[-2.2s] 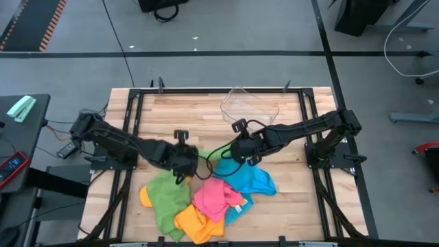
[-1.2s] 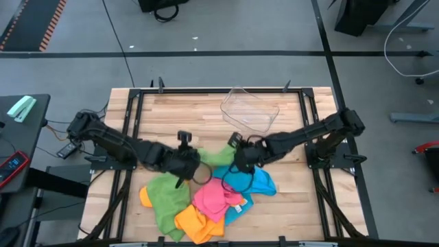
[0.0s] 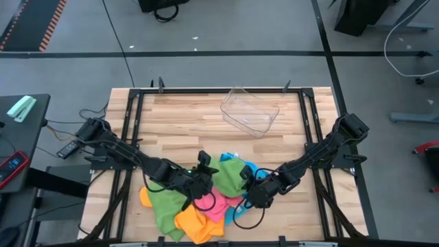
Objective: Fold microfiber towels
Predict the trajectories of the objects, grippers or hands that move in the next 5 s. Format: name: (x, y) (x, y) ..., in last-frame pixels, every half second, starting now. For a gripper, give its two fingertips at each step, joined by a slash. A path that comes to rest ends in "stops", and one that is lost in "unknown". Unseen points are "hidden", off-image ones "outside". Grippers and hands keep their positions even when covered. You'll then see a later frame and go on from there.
robot's left gripper: (219, 171)/(219, 172) (228, 173)/(228, 174) (235, 178)/(234, 179) (242, 179)/(242, 180) (243, 184)/(243, 186) (244, 181)/(241, 191) (236, 189)/(233, 199) (229, 190)/(227, 199) (227, 193)/(224, 202) (227, 193)/(225, 202) (229, 196)/(226, 205)
robot's right gripper: (244, 191)/(242, 189) (251, 199)/(246, 191) (256, 195)/(251, 187) (259, 192)/(254, 183) (259, 193)/(254, 185) (257, 194)/(253, 186) (244, 207)/(240, 198) (241, 206)/(237, 198) (244, 194)/(243, 192) (246, 182)/(246, 182) (246, 188)/(245, 188)

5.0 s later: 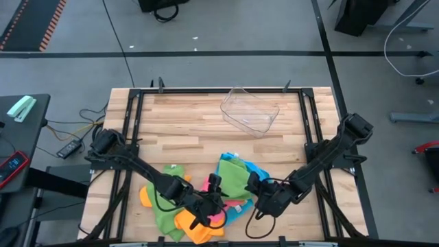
robot's left gripper: (229, 196)/(226, 205) (227, 190)/(227, 202) (228, 186)/(229, 198) (225, 187)/(227, 198) (219, 187)/(220, 197) (221, 199)/(219, 206) (227, 196)/(223, 202) (227, 199)/(223, 204) (226, 195)/(222, 196) (225, 192)/(222, 193) (220, 195)/(220, 196)
robot's right gripper: (246, 188)/(245, 188) (243, 180)/(243, 180) (243, 181)/(242, 181) (242, 182)/(242, 181) (242, 183)/(242, 182) (242, 178)/(241, 178) (243, 190)/(243, 189) stops

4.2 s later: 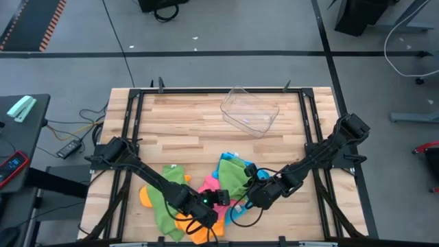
green microfiber towel: (234, 179) (229, 180) (225, 182) stops
robot's left gripper: (226, 194)/(222, 194) (222, 192)/(221, 193) (215, 196)/(215, 197) (201, 189)/(200, 190) (201, 197)/(199, 203) (217, 200)/(214, 208) (222, 204)/(217, 210) (224, 203)/(221, 208) (223, 206)/(223, 206) (231, 195)/(231, 195) (230, 190)/(230, 191)
robot's right gripper: (245, 189)/(243, 186) (246, 190)/(244, 187) (247, 191)/(245, 186) (242, 191)/(239, 185) (239, 198)/(235, 192) (238, 202)/(234, 197) (240, 204)/(236, 199) (239, 203)/(236, 198) (239, 202)/(236, 197) (235, 199)/(232, 193) (237, 196)/(236, 189)

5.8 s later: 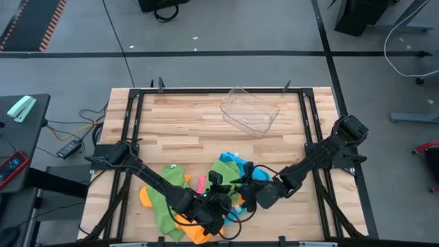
robot's left gripper: (231, 186)/(231, 187) (227, 195)/(226, 201) (224, 196)/(223, 202) (219, 200)/(218, 203) (217, 200)/(213, 204) (219, 197)/(215, 200) (222, 195)/(218, 199) (221, 197)/(217, 201) (222, 194)/(218, 197) (221, 192)/(219, 194) (218, 199)/(218, 199)
robot's right gripper: (231, 187)/(230, 182) (230, 181)/(230, 180) (229, 174)/(229, 173) (233, 173)/(233, 172) (232, 170)/(232, 170) (232, 171)/(231, 171) (231, 171)/(231, 170) (231, 171)/(231, 171) (231, 172)/(231, 172) (231, 173)/(231, 172) (232, 182)/(232, 182)

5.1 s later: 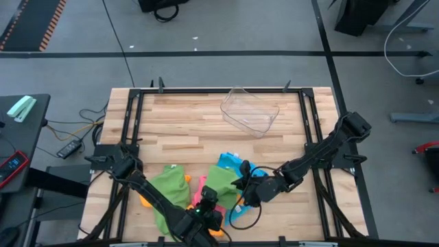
robot's left gripper: (217, 199)/(217, 199) (213, 197)/(213, 199) (215, 212)/(212, 218) (228, 210)/(224, 216) (227, 204)/(223, 208) (225, 206)/(225, 206) (226, 198)/(226, 199) (228, 196)/(228, 199) (230, 194)/(230, 200) (232, 196)/(231, 202) (233, 193)/(232, 201)
robot's right gripper: (231, 185)/(231, 184) (228, 192)/(228, 192) (229, 186)/(228, 186) (229, 183)/(229, 182) (229, 181)/(229, 181) (229, 182)/(229, 182) (228, 184)/(228, 183) (233, 187)/(232, 187) (234, 190)/(234, 190) (235, 191)/(235, 191) (235, 197)/(235, 196)

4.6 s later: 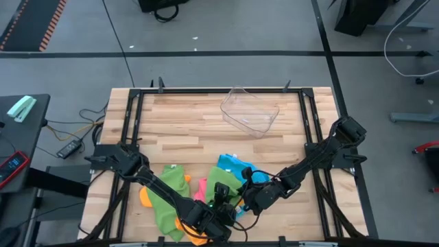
robot's right gripper: (235, 192)/(235, 192) (236, 198)/(236, 197) (236, 200)/(236, 199) (237, 202)/(236, 202) (238, 202)/(237, 202) (236, 199)/(236, 198) (234, 198)/(234, 197) (234, 199)/(234, 198) (235, 201)/(235, 200) (235, 204)/(235, 203) (238, 204)/(237, 202)

